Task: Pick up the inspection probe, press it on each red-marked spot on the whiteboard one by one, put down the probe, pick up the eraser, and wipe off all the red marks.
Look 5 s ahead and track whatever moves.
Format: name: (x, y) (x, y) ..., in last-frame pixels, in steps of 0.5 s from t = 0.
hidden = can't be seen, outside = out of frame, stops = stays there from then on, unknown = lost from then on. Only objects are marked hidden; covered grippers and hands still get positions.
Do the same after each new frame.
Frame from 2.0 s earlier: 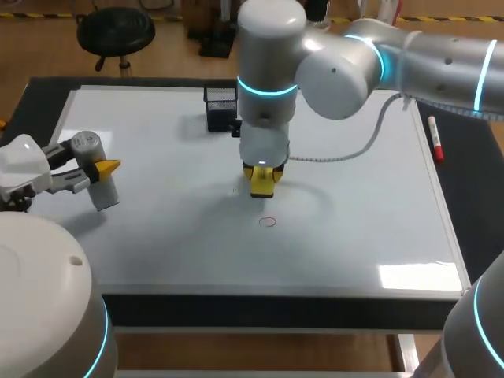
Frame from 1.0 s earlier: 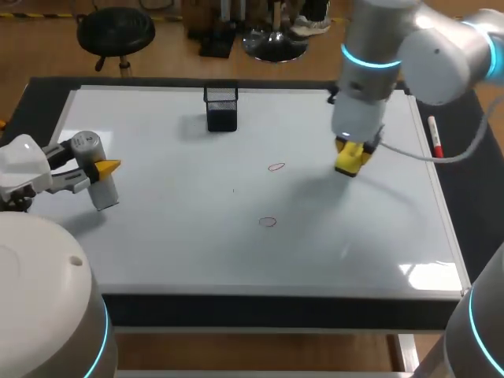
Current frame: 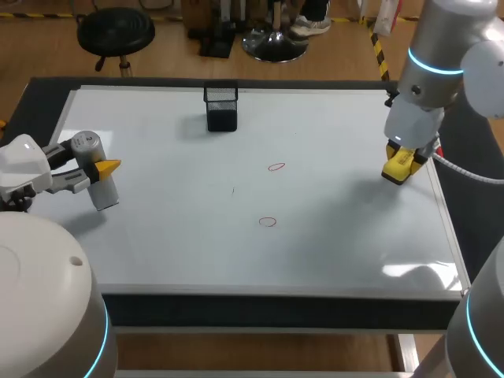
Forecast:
gray cylindrical inspection probe: (95, 171) (99, 167) (124, 155) (167, 144) (213, 137) (251, 132) (260, 133) (269, 134) (275, 135) stops
robot's left gripper: (101, 150) (101, 150) (131, 136) (178, 119) (226, 112) (267, 116) (283, 114) (285, 118) stops

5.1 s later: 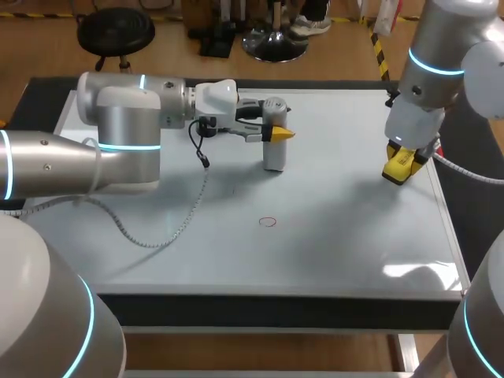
gray cylindrical inspection probe: (274, 135) (275, 127) (274, 95) (275, 66) (276, 53) (277, 41) stops
yellow whiteboard eraser: (401, 165) (401, 165) (401, 165) (401, 165) (401, 165) (401, 165) (401, 165) (396, 165) (369, 166) (343, 167) (318, 167)
robot's left gripper: (286, 119) (286, 114) (284, 82) (290, 42) (291, 25) (290, 25) stops
robot's right gripper: (403, 164) (403, 164) (403, 164) (403, 164) (403, 164) (403, 164) (403, 164) (403, 164) (400, 163) (360, 165) (312, 165)

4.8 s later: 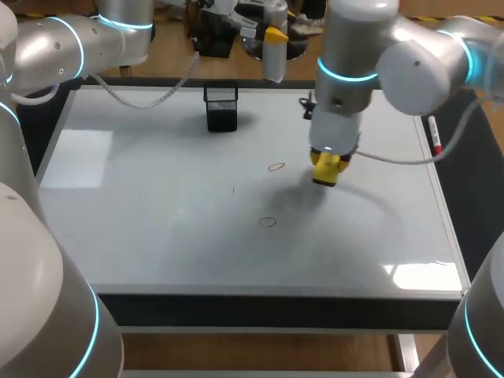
yellow whiteboard eraser: (328, 167) (303, 167) (278, 166) (269, 169) (276, 171) (290, 171) (300, 168) (330, 159) (364, 161) (382, 163) (386, 163)
robot's right gripper: (330, 164) (292, 166) (271, 164) (267, 169) (274, 170) (292, 170) (301, 166) (328, 156) (367, 157) (386, 162) (390, 161)

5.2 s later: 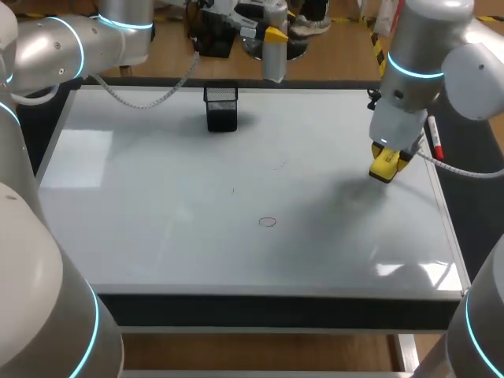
gray cylindrical inspection probe: (275, 40) (275, 42) (271, 52) (264, 76) (263, 121) (263, 158) (264, 176) (265, 186) (266, 188) stops
robot's left gripper: (287, 24) (287, 25) (283, 32) (275, 62) (272, 111) (274, 149) (275, 171) (277, 177) (280, 178) stops

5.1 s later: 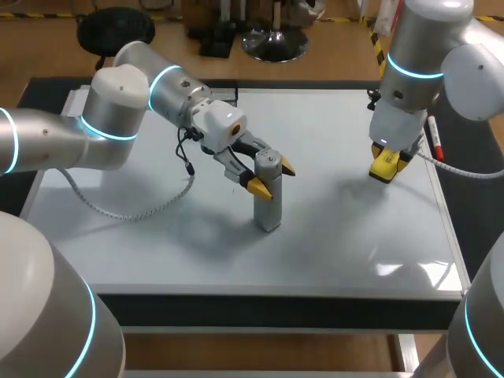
gray cylindrical inspection probe: (268, 191) (268, 191) (257, 174) (223, 148) (189, 123) (168, 110) (155, 105) stops
yellow whiteboard eraser: (387, 163) (387, 163) (387, 163) (387, 163) (387, 163) (387, 163) (387, 163) (374, 170) (352, 183) (330, 195) (292, 213)
robot's left gripper: (280, 180) (281, 181) (268, 163) (231, 132) (198, 106) (175, 95) (163, 91) stops
robot's right gripper: (389, 161) (389, 161) (389, 161) (389, 161) (389, 161) (389, 161) (389, 161) (389, 161) (381, 167) (337, 187) (292, 209)

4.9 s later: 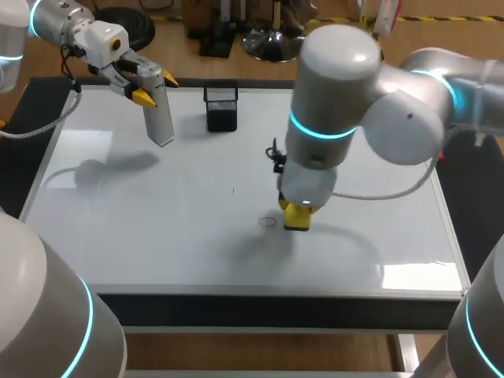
yellow whiteboard eraser: (298, 211) (270, 221) (259, 222) (271, 222) (283, 222) (294, 216) (297, 196) (299, 191) (300, 185) (302, 160) (300, 139)
robot's right gripper: (300, 207) (270, 217) (258, 219) (262, 220) (282, 219) (292, 216) (297, 191) (299, 187) (299, 185) (303, 156) (299, 136)

